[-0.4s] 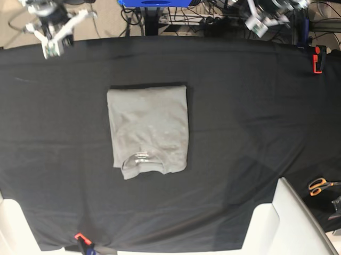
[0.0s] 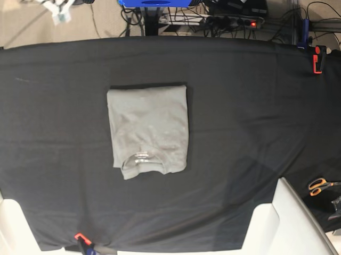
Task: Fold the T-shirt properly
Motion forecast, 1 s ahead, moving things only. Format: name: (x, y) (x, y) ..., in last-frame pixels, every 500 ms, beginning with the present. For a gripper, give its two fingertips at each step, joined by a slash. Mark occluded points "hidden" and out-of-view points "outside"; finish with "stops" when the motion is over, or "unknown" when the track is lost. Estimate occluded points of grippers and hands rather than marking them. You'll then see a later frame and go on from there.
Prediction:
robot's left gripper: outside outside (213, 0)/(213, 0)
robot's right gripper: (78, 2)/(78, 2) outside outside

